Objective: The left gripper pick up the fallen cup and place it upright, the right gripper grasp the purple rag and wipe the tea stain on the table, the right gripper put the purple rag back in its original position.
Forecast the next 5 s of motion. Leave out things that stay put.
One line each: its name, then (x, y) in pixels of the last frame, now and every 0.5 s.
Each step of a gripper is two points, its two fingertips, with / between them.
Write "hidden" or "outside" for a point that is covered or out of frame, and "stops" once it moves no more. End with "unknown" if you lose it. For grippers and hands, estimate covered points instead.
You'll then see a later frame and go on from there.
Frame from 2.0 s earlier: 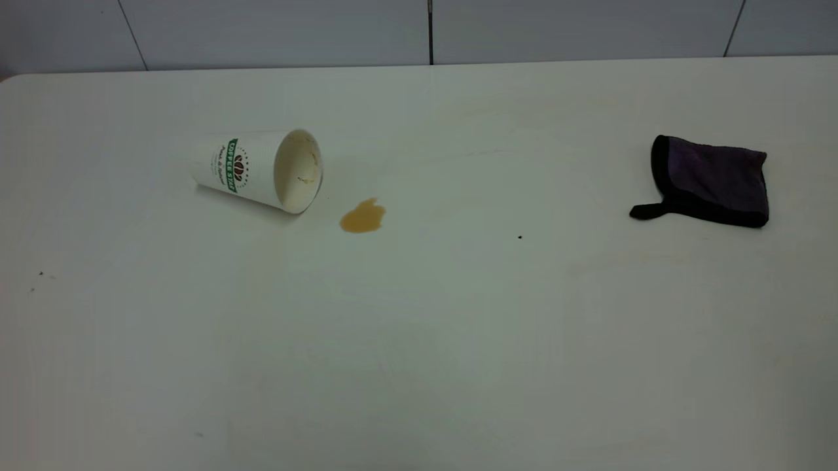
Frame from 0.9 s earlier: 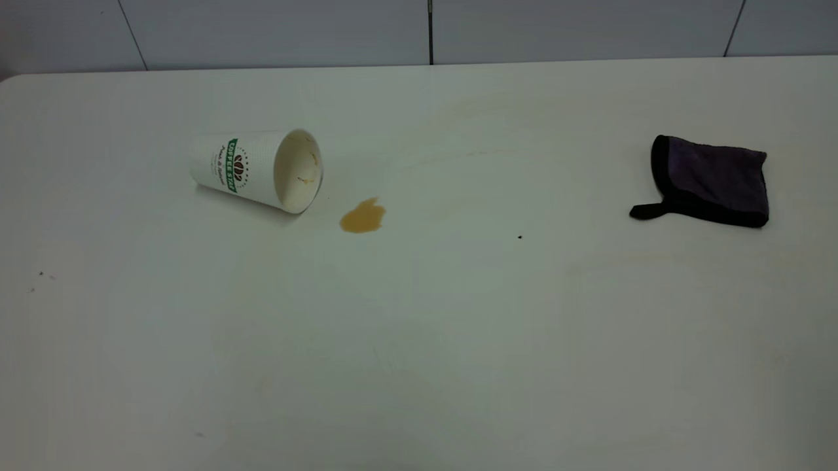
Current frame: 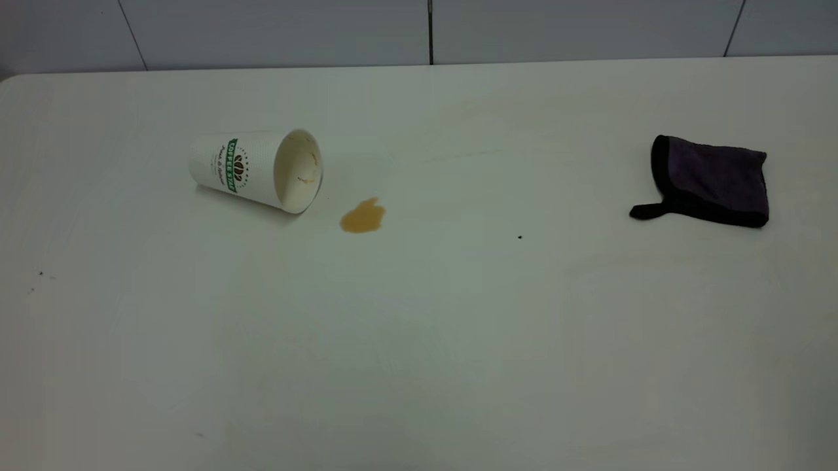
white paper cup: (259, 170) (259, 170) (259, 170) (259, 170) (259, 170) (259, 170) (248, 169) (235, 166) (247, 115) (250, 74) (247, 109)
robot's left gripper: outside outside outside outside (121, 50)/(198, 96) (234, 102)/(289, 145) (248, 116)/(289, 158) (219, 128)/(224, 134) (230, 62)/(230, 62) (216, 61)/(216, 61) (220, 110)/(222, 110)

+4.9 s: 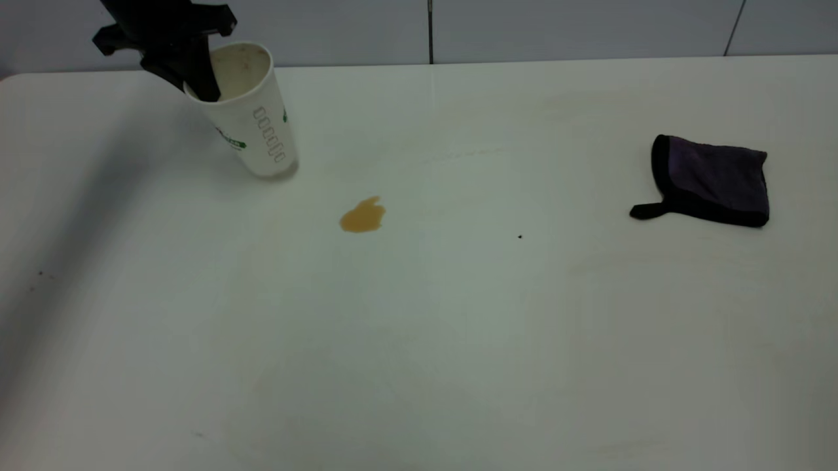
robot's left gripper: (217, 103)/(217, 103) (211, 109)/(242, 103) outside outside outside outside outside outside outside outside outside

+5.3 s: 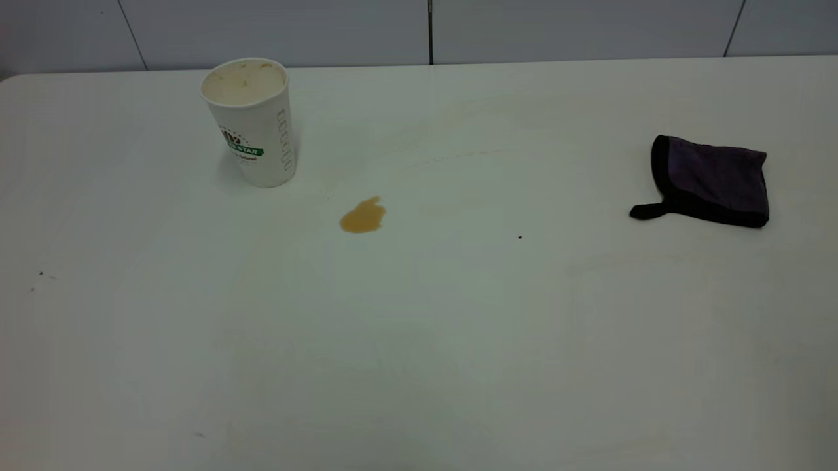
purple rag: (708, 182) (708, 182) (708, 182) (708, 182) (708, 182) (708, 182) (707, 182) (705, 182) (594, 194) (410, 237) (327, 254)
robot's right gripper: outside outside outside outside (730, 73)/(808, 59) (642, 143)/(701, 131) (665, 161)/(721, 153) (673, 173)/(696, 172) (571, 185)/(575, 184) (361, 225)/(365, 223) (285, 259)/(290, 256)

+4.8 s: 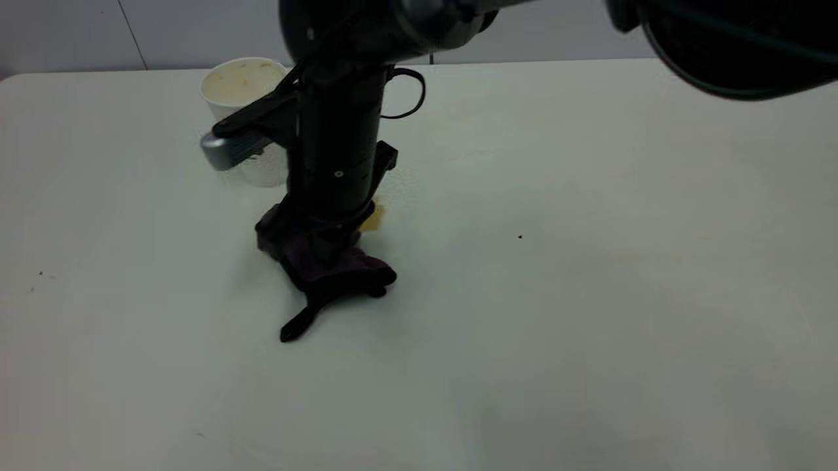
purple rag: (326, 263) (331, 242) (410, 171) (366, 186) (445, 161) (561, 168) (677, 175) (714, 177) stops
robot's right gripper: (293, 252)/(297, 249) (304, 238)/(308, 236) (398, 157)/(402, 155) (332, 186)/(337, 185) (441, 153)/(445, 152) (639, 155)/(645, 156) (681, 158)/(731, 160) outside outside outside outside

